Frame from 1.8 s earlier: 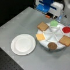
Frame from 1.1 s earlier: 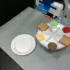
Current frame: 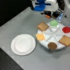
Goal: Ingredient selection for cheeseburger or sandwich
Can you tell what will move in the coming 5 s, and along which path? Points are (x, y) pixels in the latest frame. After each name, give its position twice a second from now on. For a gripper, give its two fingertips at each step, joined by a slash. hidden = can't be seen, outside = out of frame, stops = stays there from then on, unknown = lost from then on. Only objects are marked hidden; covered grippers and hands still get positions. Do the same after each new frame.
gripper: (43, 14)/(51, 16) (42, 16)/(50, 17) (40, 15)/(48, 16) (40, 16)/(46, 17) (40, 18)/(46, 18) (40, 20)/(45, 19) (39, 22)/(44, 21) (40, 23)/(44, 22) (39, 25)/(44, 24) (40, 26)/(44, 24) (40, 26)/(44, 24)

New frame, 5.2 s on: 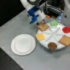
bread slice: (43, 27) (43, 26) (43, 26) (42, 25) (41, 25) (39, 24) (35, 26) (28, 31) (26, 35) (24, 37) (23, 39)
gripper: (40, 26)/(45, 24) (42, 26)/(44, 25) (43, 26)/(43, 26) (42, 26)/(43, 25) (41, 25)/(41, 25) (39, 24)/(39, 23) (35, 25)/(35, 25) (27, 30)/(28, 30) (25, 35)/(26, 35) (24, 36)/(24, 36) (22, 38)/(23, 38)

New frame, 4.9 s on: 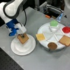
bread slice: (23, 38) (22, 41) (22, 42) (21, 42) (23, 46) stops
gripper: (23, 38)/(23, 38) (22, 40)/(22, 40) (21, 41)/(22, 41) (21, 41)/(22, 41) (20, 41)/(23, 40) (19, 40)/(23, 40) (19, 38)/(23, 37) (21, 33)/(26, 33) (29, 27)/(35, 29) (36, 25)/(43, 28) (43, 23)/(50, 27)

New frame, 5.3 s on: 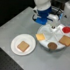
gripper: (45, 24)/(53, 28) (46, 26)/(55, 30) (49, 26)/(57, 30) (49, 28)/(57, 32) (49, 30)/(57, 34) (49, 31)/(56, 35) (49, 31)/(57, 36) (51, 32)/(58, 36) (50, 31)/(58, 36) stops

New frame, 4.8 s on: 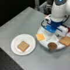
bread slice: (66, 41) (66, 41) (66, 40) (66, 38) (67, 36) (67, 35) (67, 33) (67, 31) (66, 29) (66, 29) (65, 28)
green lettuce piece: hidden hidden hidden hidden hidden hidden (44, 25) (43, 26) (42, 28) (42, 28) (41, 28)
brown burger patty: (52, 46) (52, 46) (54, 46) (56, 45) (59, 45) (61, 45) (63, 44) (65, 42) (67, 41) (67, 40) (67, 40)
yellow cheese slice: (40, 37) (40, 37) (41, 38) (42, 39) (43, 41) (44, 42) (46, 43) (49, 44) (51, 45) (52, 45) (53, 45)
gripper: (50, 31)/(58, 36) (50, 31)/(58, 36) (49, 32)/(58, 35) (49, 32)/(58, 35) (49, 32)/(58, 34) (49, 33)/(58, 33) (49, 34)/(58, 32) (49, 34)/(58, 32) (49, 36)/(57, 32) (49, 37)/(57, 33) (49, 37)/(57, 33)

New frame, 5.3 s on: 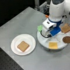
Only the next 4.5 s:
gripper: (49, 35)/(57, 31) (48, 33)/(57, 29) (45, 27)/(55, 27) (43, 24)/(53, 26) (41, 22)/(49, 24) (40, 21)/(46, 23) (38, 23)/(44, 25) (37, 25)/(42, 25) (38, 27)/(42, 26) (37, 27)/(42, 25)

